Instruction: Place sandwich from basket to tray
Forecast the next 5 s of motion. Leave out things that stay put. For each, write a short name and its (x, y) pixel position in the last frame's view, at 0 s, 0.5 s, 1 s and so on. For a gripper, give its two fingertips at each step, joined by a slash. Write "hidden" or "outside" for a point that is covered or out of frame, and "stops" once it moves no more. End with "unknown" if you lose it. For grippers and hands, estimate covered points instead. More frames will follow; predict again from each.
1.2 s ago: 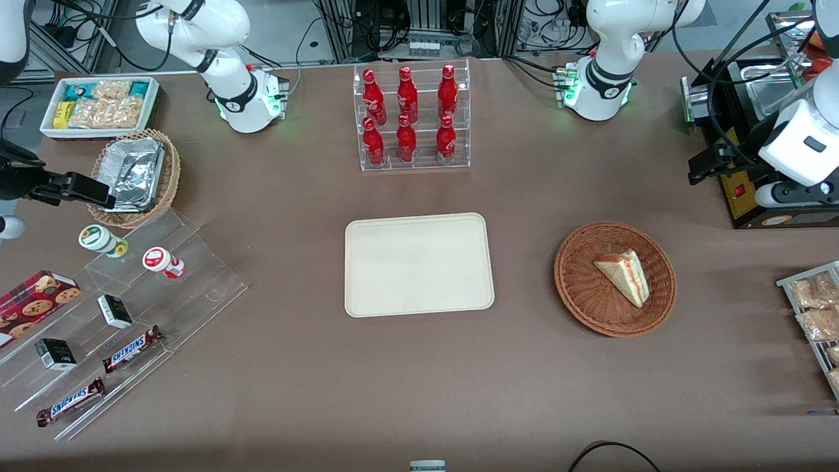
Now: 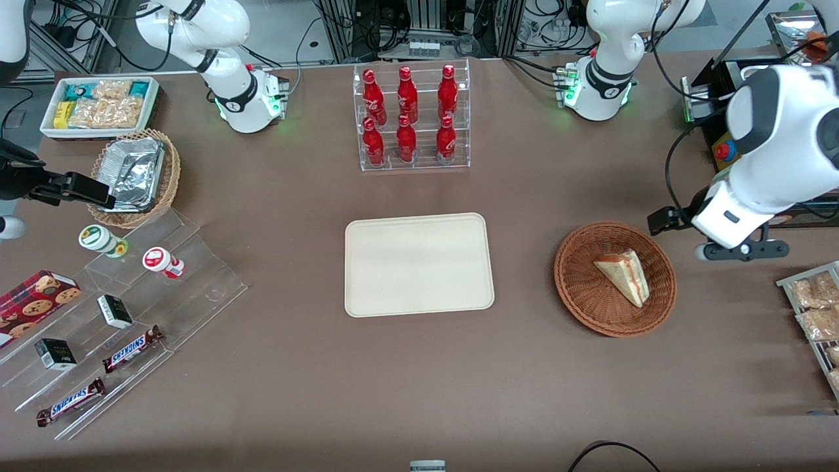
triangular sandwich: (625, 277) (625, 277) (625, 277) (625, 277) (625, 277) (625, 277) (625, 278) (619, 275) (552, 273) (481, 269) (449, 267)
gripper: (653, 232)/(699, 229) (633, 251)/(674, 249) (632, 261)/(667, 248) (626, 279)/(649, 253) (619, 280)/(642, 255) (614, 279)/(637, 256) (616, 273)/(628, 261) (615, 266)/(624, 261) (551, 259)/(558, 256) (478, 252)/(485, 251) (427, 247)/(434, 245)

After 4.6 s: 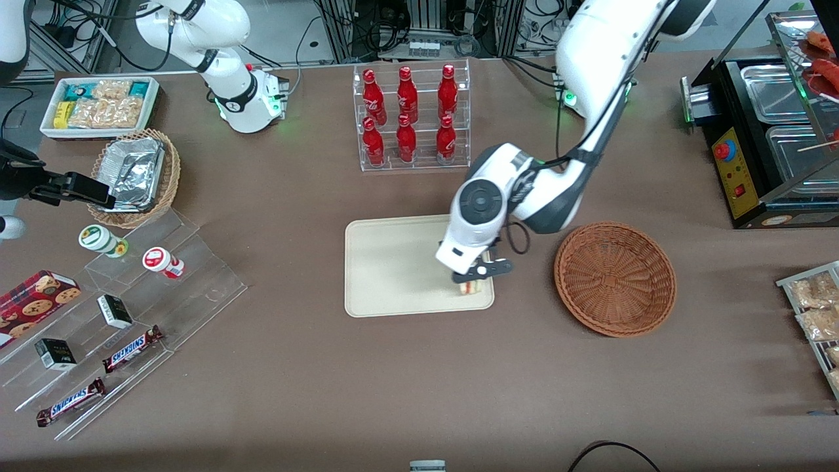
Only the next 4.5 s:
triangular sandwich: (464, 267) (445, 267) (426, 266) stops
gripper: (464, 251)/(471, 250) (421, 246)/(427, 245) (417, 248)/(423, 247) (416, 255)/(428, 251) (400, 259)/(434, 247) (402, 248)/(440, 240) (468, 260)/(510, 251) (541, 244)/(586, 240) (610, 214)/(658, 213) (663, 176)/(715, 175)

